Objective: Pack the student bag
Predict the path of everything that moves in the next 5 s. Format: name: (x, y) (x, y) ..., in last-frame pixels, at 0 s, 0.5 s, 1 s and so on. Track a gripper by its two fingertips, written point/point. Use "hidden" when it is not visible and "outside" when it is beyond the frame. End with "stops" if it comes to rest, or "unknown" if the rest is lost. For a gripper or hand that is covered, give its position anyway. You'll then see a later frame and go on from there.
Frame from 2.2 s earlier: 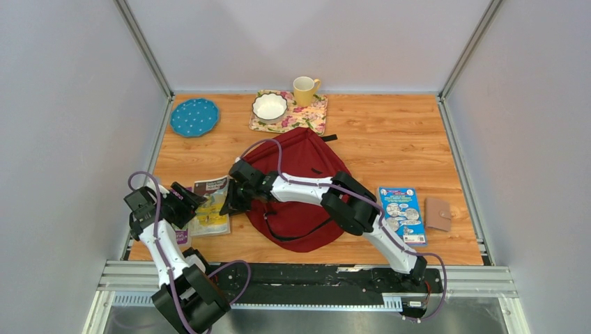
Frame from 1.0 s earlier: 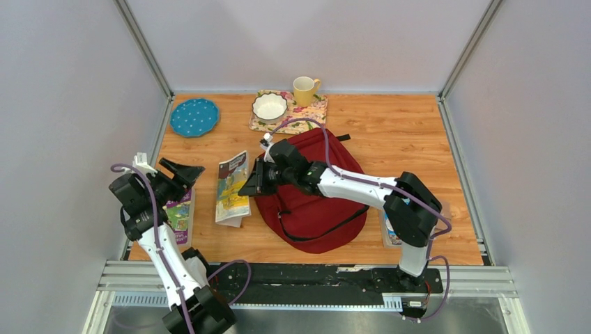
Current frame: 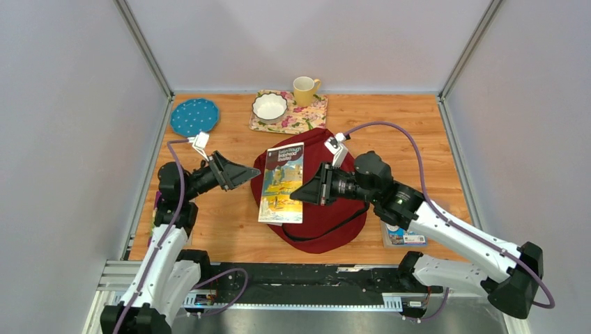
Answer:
yellow paperback book: (282, 183) (291, 190) (291, 197) (290, 197) (289, 196) (281, 193) (278, 185) (278, 176) (284, 175) (308, 174) (331, 174)
robot's left gripper: (254, 170)/(258, 169) (275, 177)/(278, 176) (286, 178)/(285, 180) (286, 178)/(285, 179) (290, 177)/(290, 178) (278, 176)/(280, 175) (268, 164)/(270, 163) (270, 158)/(271, 157) (268, 159)/(268, 158) (264, 163)/(264, 161) (260, 164)/(271, 159)
robot's right gripper: (292, 195)/(293, 194) (302, 202)/(303, 202) (303, 211)/(304, 210) (305, 209)/(305, 208) (302, 205)/(303, 204) (317, 196)/(331, 194) (302, 214)/(311, 220) (294, 196)/(300, 207) (288, 184)/(289, 196) (286, 186)/(286, 188) (322, 185)/(323, 187)

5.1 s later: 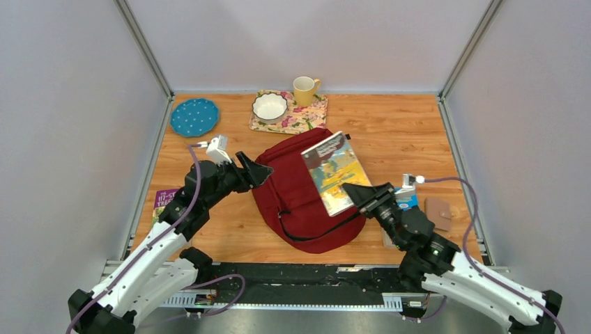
yellow paperback book: (337, 173) (385, 182) (416, 190) (408, 194) (406, 195) (403, 197) (402, 198) (401, 199) (395, 204) (372, 215) (341, 217)
robot's left gripper: (258, 172)/(272, 169) (311, 185)/(326, 196) (338, 203)/(348, 215) (341, 215)/(347, 221) (345, 218)/(348, 221) (343, 219)/(345, 221) (340, 223)/(344, 227) (338, 229)/(338, 229) (332, 189)/(332, 189) (322, 167)/(322, 167) (330, 168)/(330, 168)
robot's right gripper: (344, 185)/(346, 186) (409, 191)/(413, 194) (418, 200)/(422, 203) (410, 203)/(415, 206) (407, 205)/(412, 208) (405, 206)/(410, 209) (404, 207)/(409, 209) (404, 207)/(408, 210) (400, 211)/(404, 213) (383, 226)/(386, 229) (347, 222)/(349, 225)

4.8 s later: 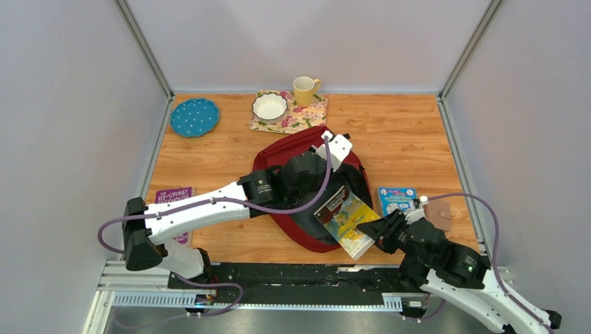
yellow paperback book: (349, 222) (325, 206) (313, 189) (308, 184) (308, 192) hidden hidden (306, 179) (308, 178) hidden hidden
robot's left gripper: (330, 164)/(330, 164) (328, 171)/(328, 171) (329, 173)/(329, 173) (324, 172)/(324, 172) (321, 174)/(321, 174) (321, 176)/(321, 176) (315, 178)/(315, 178) (311, 178)/(311, 178) (308, 177)/(313, 181) (272, 174)/(293, 184) (196, 184)/(219, 181)
robot's right gripper: (359, 227)/(361, 230) (333, 210)/(334, 215) (321, 193)/(322, 197) (313, 189)/(315, 195) (312, 201)/(319, 212) (311, 203)/(312, 206) (308, 189)/(310, 193) (310, 195)/(320, 206) (330, 207)/(342, 215) (371, 201)/(381, 207) (326, 210)/(342, 213)

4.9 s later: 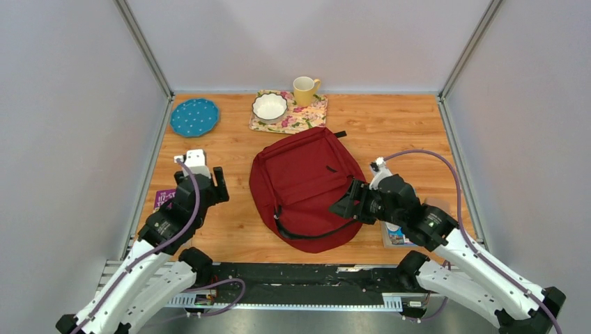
purple Treehouse book: (172, 217) (172, 217) (172, 217) (172, 217) (172, 217) (172, 217) (172, 217) (193, 218) (205, 221) stops
robot's left gripper: (201, 184)/(223, 181) (171, 199)/(191, 188) (160, 223)/(177, 207) (156, 222)/(173, 206) (150, 220)/(165, 203) (148, 211)/(165, 198) (152, 213)/(169, 200) (179, 209)/(190, 197) (190, 213)/(201, 200) (189, 214)/(201, 200) (182, 214)/(194, 200)
robot's right gripper: (330, 209)/(345, 212) (310, 211)/(324, 211) (294, 211)/(309, 209) (280, 221)/(296, 220) (274, 225)/(290, 224) (265, 226)/(281, 225) (260, 226)/(276, 224) (259, 225)/(275, 223) (259, 222)/(275, 220) (264, 223)/(279, 220) (253, 211)/(269, 208)

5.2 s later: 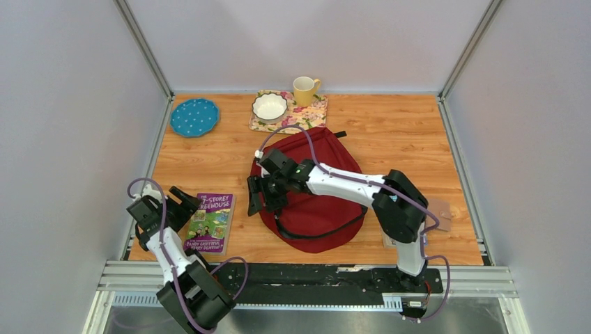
purple Treehouse book: (209, 222) (209, 222) (210, 222) (208, 221) (208, 221) (209, 220) (210, 217) (216, 214) (227, 206) (239, 188) (266, 172)
robot's left gripper: (189, 214)/(201, 200) (194, 214)/(205, 200) (195, 212)/(205, 199) (195, 210)/(204, 198) (195, 209)/(204, 198) (195, 209)/(204, 198) (195, 206)/(202, 198) (194, 206)/(204, 194) (194, 196)/(203, 186) (182, 156)/(191, 149) (222, 150)/(229, 150)
robot's right gripper: (250, 213)/(266, 210) (223, 223)/(240, 224) (227, 218)/(232, 219) (225, 218)/(231, 219) (222, 216)/(229, 217) (221, 213)/(229, 214) (224, 212)/(231, 213) (230, 209)/(230, 209) (243, 199)/(244, 199) (251, 183)/(252, 183) (293, 168)/(293, 169)

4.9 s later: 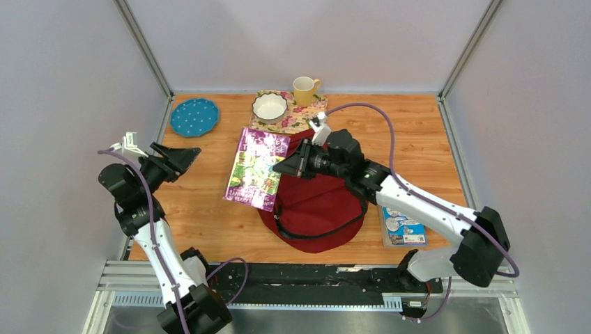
purple Treehouse book: (257, 169) (285, 181) (286, 194) (286, 192) (284, 180) (283, 172) (283, 169) stops
robot's left gripper: (191, 155)/(199, 148) (261, 162)/(266, 164) (285, 173)/(286, 176) (285, 175)/(287, 176) (270, 164)/(271, 164) (274, 157)/(274, 157) (275, 152)/(275, 151) (277, 156)/(276, 156) (284, 158)/(285, 158) (281, 164)/(282, 164) (275, 158)/(275, 158)
robot's right gripper: (276, 167)/(276, 167) (304, 178)/(304, 178) (305, 188)/(305, 188) (322, 172)/(336, 171) (333, 203)/(342, 207) (308, 197)/(316, 204) (300, 183)/(304, 191) (304, 185)/(305, 186) (310, 184)/(312, 184) (311, 186)/(317, 189) (306, 185)/(309, 189)

